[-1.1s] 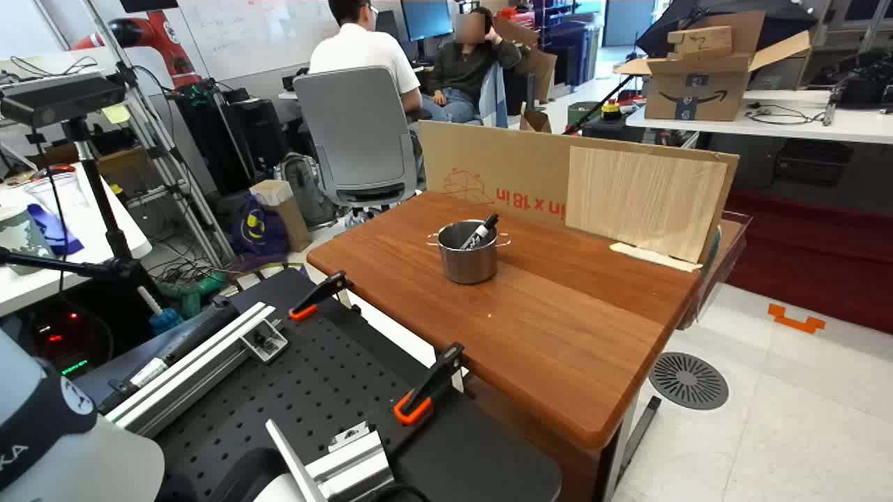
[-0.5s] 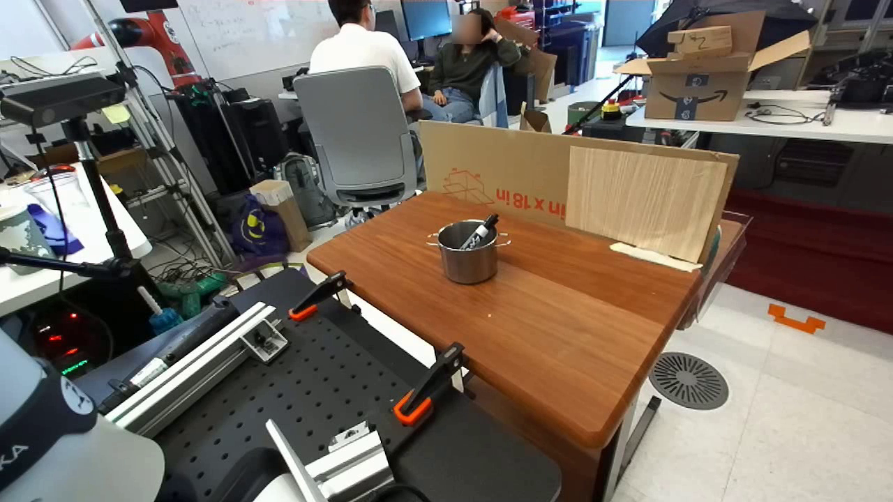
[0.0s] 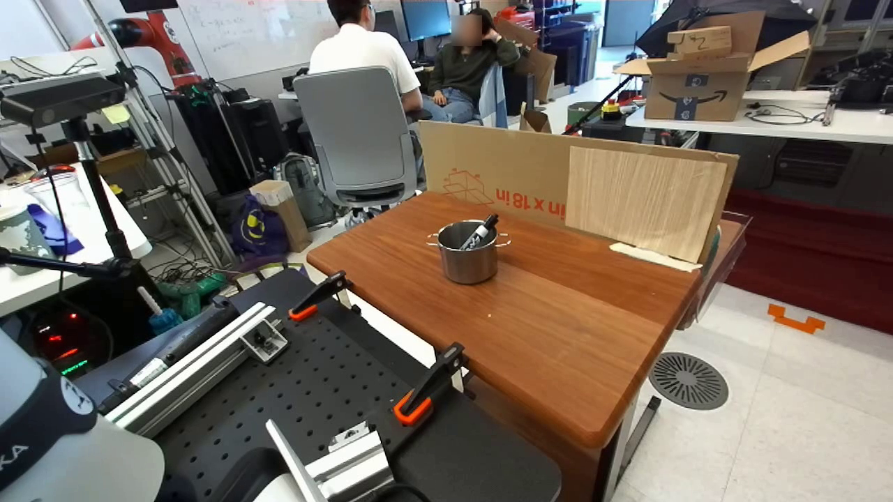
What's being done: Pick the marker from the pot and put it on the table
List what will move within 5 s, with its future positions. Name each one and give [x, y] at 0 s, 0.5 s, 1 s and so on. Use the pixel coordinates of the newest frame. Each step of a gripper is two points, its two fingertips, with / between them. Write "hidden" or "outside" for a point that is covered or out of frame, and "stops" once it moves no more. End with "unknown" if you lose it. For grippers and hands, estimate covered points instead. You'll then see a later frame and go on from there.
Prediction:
black and white Expo marker: [474, 238] [474, 238] [474, 238] [474, 238] [474, 238] [474, 238] [474, 238] [473, 238] [472, 233] [489, 218] [517, 197]
gripper: outside [426, 37]/[370, 33] [448, 120]/[406, 105] [472, 164]/[437, 146] [485, 194]/[455, 176] [493, 214]/[466, 198] [499, 223]/[473, 209] [495, 222]/[484, 217] [494, 219]/[488, 216] [514, 193]/[506, 190] [557, 158]/[547, 154]

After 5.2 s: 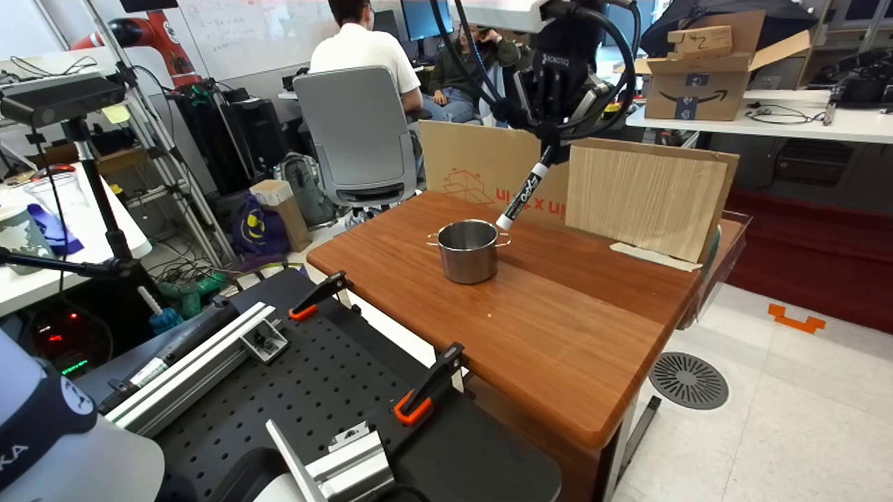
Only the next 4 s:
black and white Expo marker: [527, 188] [548, 220] [568, 252] [592, 264] [604, 269] [611, 270] stops
gripper: [561, 162]/[551, 158] [568, 199]/[559, 194] [600, 230]/[591, 225] [628, 250]/[618, 244] [641, 260]/[631, 254] [648, 265]/[639, 260] [663, 267]/[630, 247] [673, 261]/[626, 234] [691, 229]/[637, 204]

